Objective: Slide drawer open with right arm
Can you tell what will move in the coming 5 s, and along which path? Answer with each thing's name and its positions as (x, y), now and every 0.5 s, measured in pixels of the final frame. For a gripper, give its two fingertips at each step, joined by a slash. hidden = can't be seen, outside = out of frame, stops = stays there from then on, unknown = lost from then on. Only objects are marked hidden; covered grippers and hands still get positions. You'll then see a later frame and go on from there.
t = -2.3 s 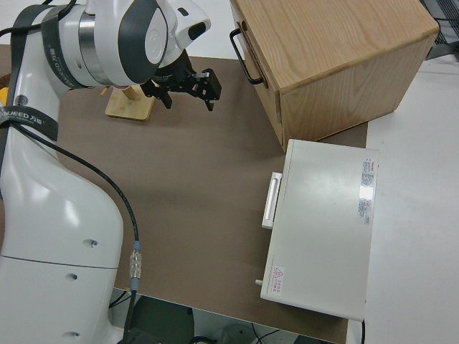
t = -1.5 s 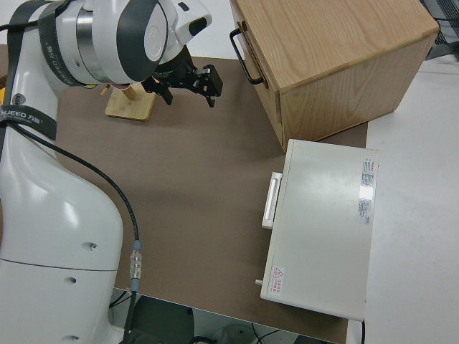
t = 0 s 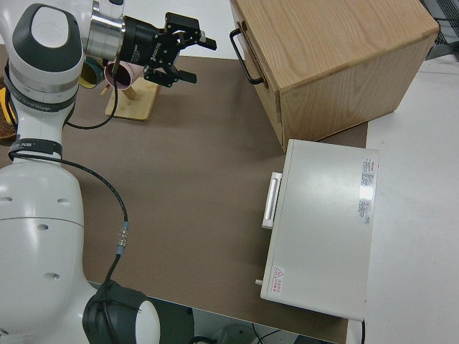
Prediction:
wooden drawer with black handle: (309, 40) (309, 40) (309, 40) (309, 40) (309, 40) (309, 40) (309, 40) (309, 40) (299, 44) (281, 50) (265, 56)
black two-finger gripper: (215, 46)/(196, 79) (216, 39)/(207, 71) (216, 33)/(217, 63) (222, 35)/(225, 64) (229, 38)/(233, 65) (234, 41)/(239, 64) (238, 44)/(241, 60) (241, 48)/(243, 56) (233, 53)/(234, 58) (215, 60)/(216, 65) (199, 66)/(201, 71)

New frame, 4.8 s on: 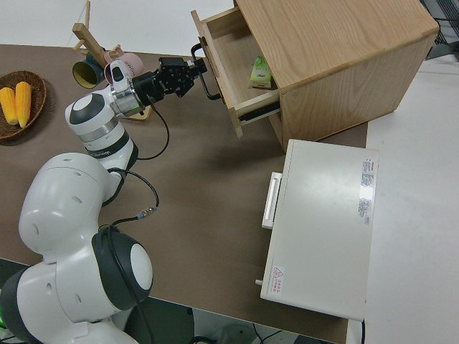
wooden drawer with black handle: (270, 54) (259, 59) (245, 64) (230, 70) (218, 75) (210, 79) stops
small green carton: (263, 72) (252, 76) (239, 81) (224, 87) (211, 93) (204, 97) stops
black two-finger gripper: (204, 64)/(205, 69) (193, 69)/(194, 74) (179, 74)/(181, 79) (164, 80)/(166, 85) (152, 86)/(153, 90) (143, 89)/(145, 95) (138, 85)/(144, 98) (133, 82)/(142, 101) (127, 80)/(138, 103) (120, 81)/(127, 104) (130, 86)/(121, 103)

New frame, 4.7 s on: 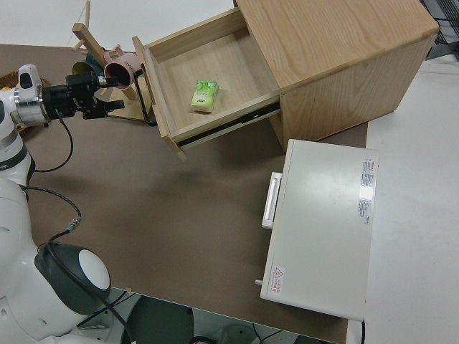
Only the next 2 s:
black two-finger gripper: (118, 82)/(123, 105) (136, 88)/(119, 103) (158, 94)/(126, 102) (185, 98)/(148, 103) (212, 101)/(170, 103)

